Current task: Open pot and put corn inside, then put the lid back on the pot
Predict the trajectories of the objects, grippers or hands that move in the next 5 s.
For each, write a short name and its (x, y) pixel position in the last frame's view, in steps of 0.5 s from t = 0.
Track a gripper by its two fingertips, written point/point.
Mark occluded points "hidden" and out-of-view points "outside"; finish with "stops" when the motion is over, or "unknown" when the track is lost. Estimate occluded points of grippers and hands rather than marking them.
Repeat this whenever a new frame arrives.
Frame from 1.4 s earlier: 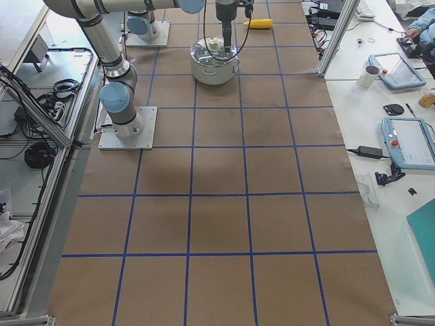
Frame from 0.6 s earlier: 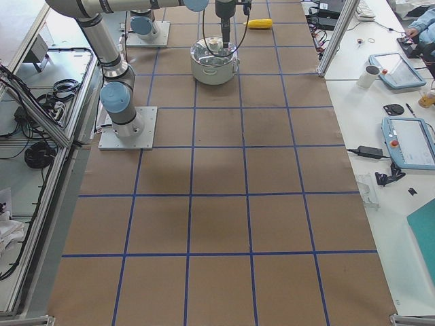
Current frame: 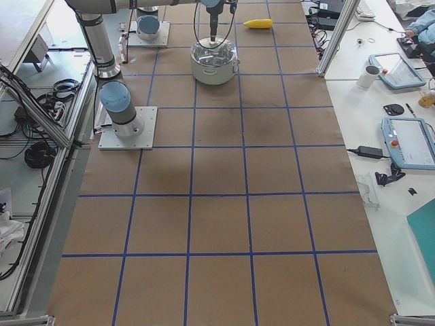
yellow corn cob: (258, 24) (258, 24) (258, 24) (258, 24) (258, 22) (259, 19) (259, 16) (254, 16) (244, 20) (234, 24) (226, 29)
glass pot lid: (213, 52) (213, 52) (213, 52) (213, 52) (215, 51) (219, 48) (224, 46) (226, 48) (227, 54) (227, 60) (228, 62)
robot's left gripper: outside outside/(253, 5) (254, 6)/(256, 13) (259, 16)/(261, 22) (260, 20)/(262, 26) (260, 24)/(261, 27) (261, 18)/(262, 22) (260, 16)/(261, 18) (252, 19)/(253, 22) (237, 24)/(238, 27) (225, 35)/(225, 38)
robot's right gripper: (214, 30)/(213, 41) (212, 35)/(212, 45) (215, 36)/(214, 47) (215, 39)/(214, 48) (215, 40)/(215, 49) (215, 42)/(215, 48) (220, 36)/(220, 42) (231, 38)/(231, 44) (231, 48)/(231, 55) (228, 50)/(228, 56) (227, 49)/(228, 56)

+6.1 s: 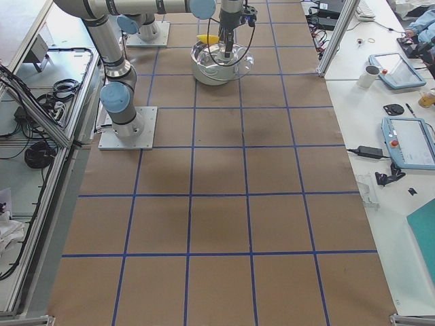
yellow corn cob: (213, 40) (215, 48) (216, 56) (217, 61) stops
glass pot lid: (227, 62) (225, 58) (223, 54) (221, 50) (217, 47) (214, 50) stops
robot's left gripper: (218, 42)/(218, 47) (219, 35)/(221, 44) (238, 14)/(240, 22) outside/(248, 2) outside outside outside outside outside stops
robot's right gripper: (227, 50)/(227, 57) (227, 50)/(227, 57) (226, 47)/(226, 54) (221, 37)/(221, 43) (217, 36)/(217, 42) (215, 39)/(215, 45) stops

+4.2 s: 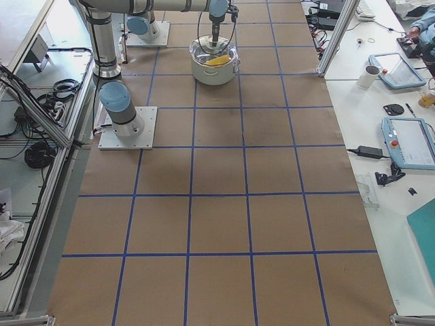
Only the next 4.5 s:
robot's right gripper: (214, 41)/(214, 46) (214, 40)/(214, 46) (214, 40)/(214, 46) (214, 41)/(214, 46) (215, 40)/(215, 46) (216, 36)/(216, 46) (218, 35)/(218, 45) (231, 36)/(233, 48) (234, 44)/(236, 57) (233, 44)/(235, 57)

